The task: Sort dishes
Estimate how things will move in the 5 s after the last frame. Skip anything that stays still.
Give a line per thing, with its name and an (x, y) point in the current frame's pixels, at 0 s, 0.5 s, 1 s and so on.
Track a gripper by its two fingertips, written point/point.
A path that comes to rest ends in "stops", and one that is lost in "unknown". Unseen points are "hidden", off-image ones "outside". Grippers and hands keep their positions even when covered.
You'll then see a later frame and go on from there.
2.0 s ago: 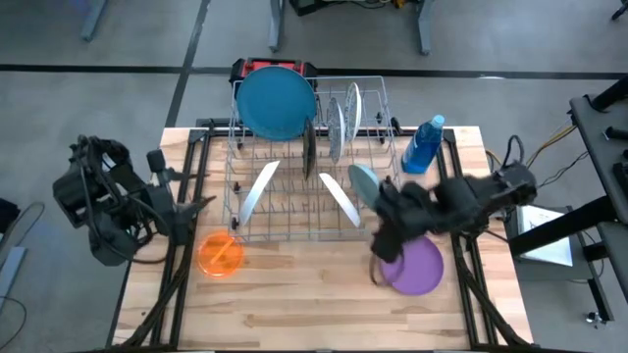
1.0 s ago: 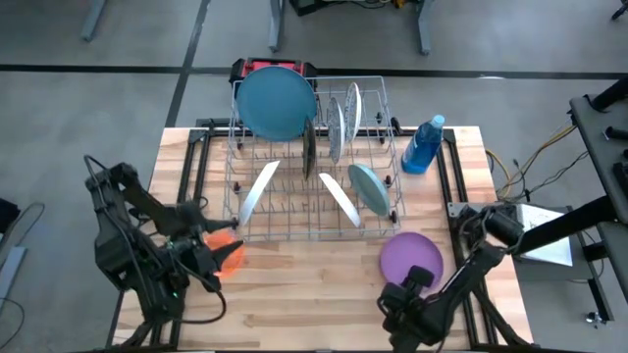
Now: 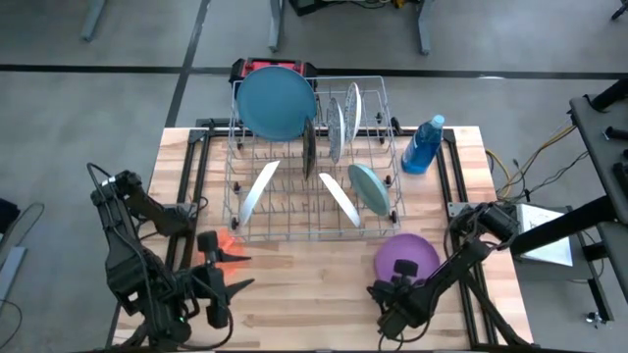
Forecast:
purple plate: (407, 265) (384, 279) (349, 274) (319, 264) (316, 244) (310, 242) (311, 243) (310, 233) (297, 219) (278, 229) (274, 242)
robot's left gripper: (252, 258)/(254, 277) (263, 281)/(265, 300) (266, 281)/(270, 297) (260, 280)/(266, 302) (267, 256)/(277, 282) (275, 236)/(287, 260) (281, 240)/(283, 243) (281, 229)/(281, 229) (264, 195)/(264, 195) (254, 214)/(254, 214) (252, 222)/(252, 222)
robot's right gripper: (392, 293)/(393, 286) (384, 308)/(384, 308) (352, 323)/(352, 323) (332, 280)/(332, 280) (330, 259)/(330, 259) (326, 256)/(326, 256) (324, 250)/(324, 250) (322, 252)/(322, 248) (322, 255)/(327, 246) (324, 264)/(330, 251) (304, 274)/(311, 257)

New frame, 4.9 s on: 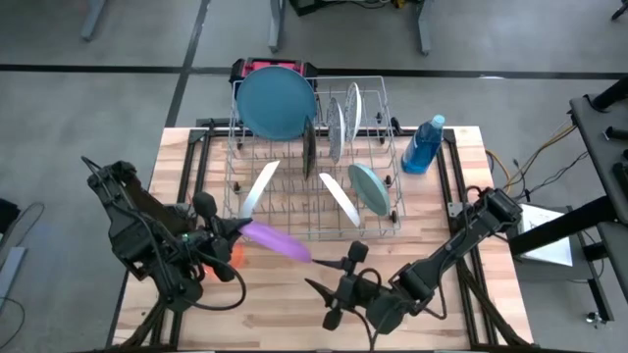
purple plate: (274, 240) (275, 250) (276, 246) (288, 224) (299, 202) (301, 179) (301, 178) (297, 190) (302, 190) (311, 183) (307, 185)
robot's left gripper: (252, 221)/(252, 221) (253, 231)/(253, 232) (252, 226)/(253, 230) (246, 201)/(250, 214) (235, 183)/(240, 200) (206, 146)/(216, 165) (192, 131)/(203, 150) (187, 125)/(199, 144) (191, 131)/(201, 151) stops
robot's right gripper: (306, 277)/(313, 260) (289, 264)/(294, 247) (289, 246)/(290, 243) (293, 231)/(294, 229) (318, 203)/(320, 201) (318, 181)/(320, 180) (321, 179)/(324, 178) (313, 200)/(315, 199) (336, 171)/(338, 170) (332, 183)/(334, 181) (325, 184)/(327, 183)

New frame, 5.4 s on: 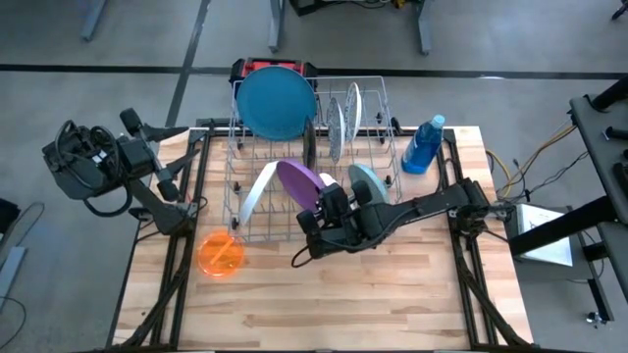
purple plate: (304, 187) (304, 187) (302, 183) (303, 184) (300, 186) (299, 189) (298, 188) (298, 190) (295, 198) stops
robot's left gripper: (191, 130)/(201, 149) (191, 130)/(201, 149) (193, 132)/(203, 151) (194, 133)/(204, 152) (194, 133)/(204, 152) (194, 133)/(204, 152) (194, 133)/(204, 153) (194, 133)/(204, 153) (195, 134)/(205, 154) (199, 142)/(207, 162) (216, 206)/(215, 222)
robot's right gripper: (319, 187)/(321, 186) (319, 186)/(321, 186) (317, 183)/(319, 182) (315, 186)/(319, 184) (306, 186)/(314, 182) (302, 188)/(313, 181) (297, 186)/(311, 176) (296, 182)/(311, 172) (296, 175)/(309, 167) (297, 176)/(309, 168) (318, 199)/(327, 187)

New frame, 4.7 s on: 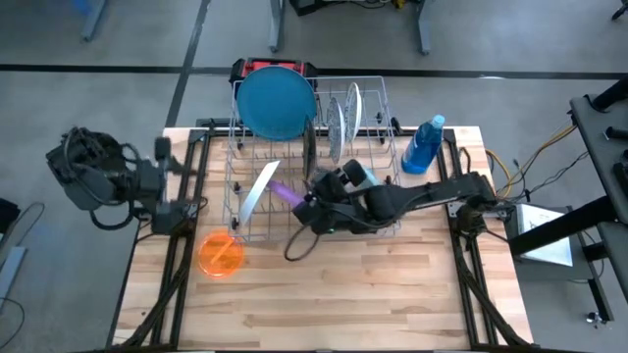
translucent orange plate: (220, 254) (220, 254) (220, 254) (220, 254) (220, 254) (220, 254) (220, 254) (222, 252) (221, 275) (225, 281) (228, 273)
robot's left gripper: (210, 174)/(211, 195) (218, 230)/(217, 243) (199, 269)/(198, 281) (211, 287)/(211, 298) (222, 277)/(223, 287) (222, 271)/(223, 281) (224, 273)/(225, 282) (224, 277)/(224, 277) (222, 300)/(222, 300) (213, 308)/(213, 308) (205, 333)/(205, 333)
robot's right gripper: (304, 180)/(316, 170) (319, 217)/(327, 205) (326, 242)/(332, 228) (326, 242)/(332, 229) (326, 242)/(332, 228) (326, 243)/(332, 229) stops

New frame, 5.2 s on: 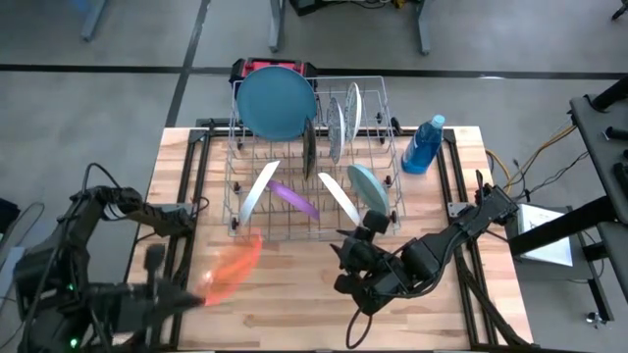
translucent orange plate: (228, 269) (244, 175) (260, 160) (275, 146) (284, 137) stops
robot's left gripper: (206, 305)/(206, 305) (236, 215)/(236, 215) (260, 145)/(260, 145) (278, 162)/(278, 162) (282, 165)/(282, 165) stops
robot's right gripper: (332, 243)/(338, 231) (342, 222)/(348, 211) (358, 143)/(362, 135) (328, 150)/(331, 138) (322, 134)/(325, 126) (313, 132)/(315, 125) (315, 128)/(317, 121) (312, 131)/(315, 122) (309, 130)/(312, 124) stops

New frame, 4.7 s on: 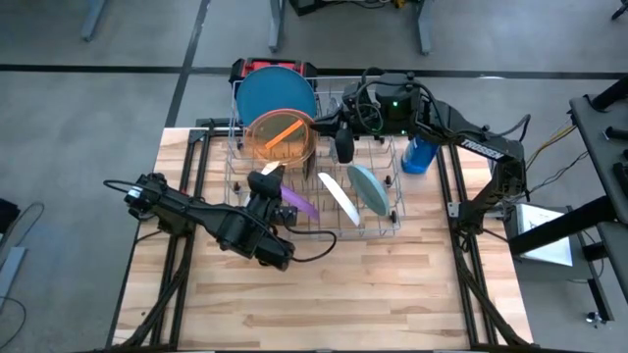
translucent orange plate: (280, 139) (281, 140) (282, 140) (284, 140) (285, 138) (287, 141) (296, 136) (318, 121) (340, 125) (357, 157) (364, 170)
robot's left gripper: (283, 164)/(283, 164) (283, 164)/(284, 168) (284, 165)/(285, 172) (282, 163)/(284, 175) (282, 166)/(282, 178) (280, 172)/(280, 185) (269, 173)/(271, 187) (231, 143)/(240, 163) (205, 125)/(217, 145) stops
robot's right gripper: (310, 127)/(311, 127) (310, 127)/(311, 127) (311, 124)/(311, 124) (311, 124)/(311, 123) (312, 120)/(312, 120) (312, 120)/(312, 120) (316, 112)/(317, 111) (323, 98)/(323, 97) (344, 63)/(345, 63) (349, 67)/(349, 66) (351, 73)/(351, 73)

